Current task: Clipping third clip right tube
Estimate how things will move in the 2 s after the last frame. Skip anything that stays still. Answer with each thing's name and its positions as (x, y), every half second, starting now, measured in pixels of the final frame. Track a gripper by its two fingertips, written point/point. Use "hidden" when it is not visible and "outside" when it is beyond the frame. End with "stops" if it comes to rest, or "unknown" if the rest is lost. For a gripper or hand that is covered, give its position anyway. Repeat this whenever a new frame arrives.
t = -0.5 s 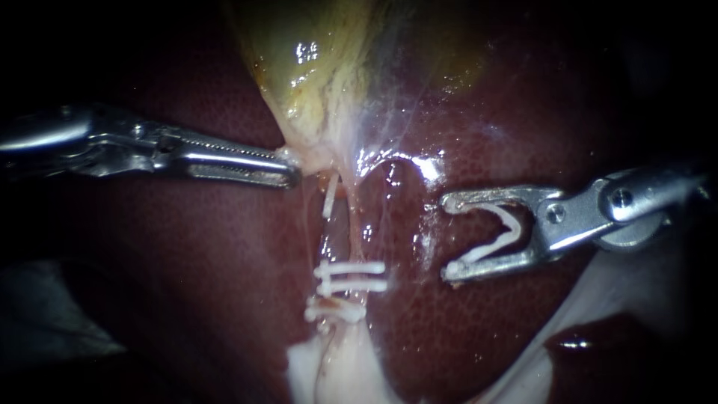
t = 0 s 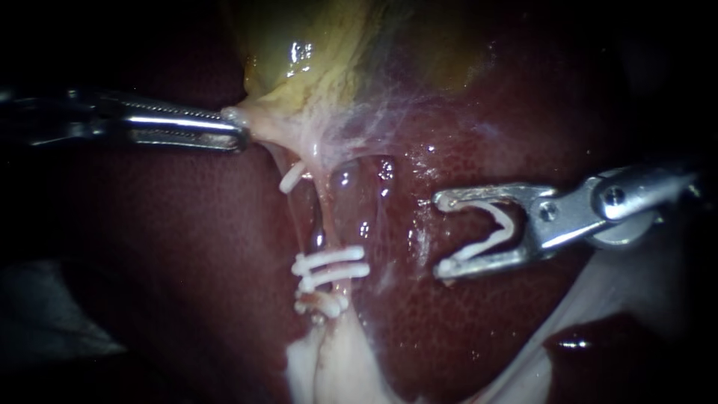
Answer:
white surgical clip: (480, 231) (389, 209) (340, 217) (335, 214) (331, 210)
right gripper: (435, 200)/(436, 270) (360, 182)/(344, 238) (310, 195)/(298, 241) (303, 199)/(296, 233) (295, 202)/(293, 224)

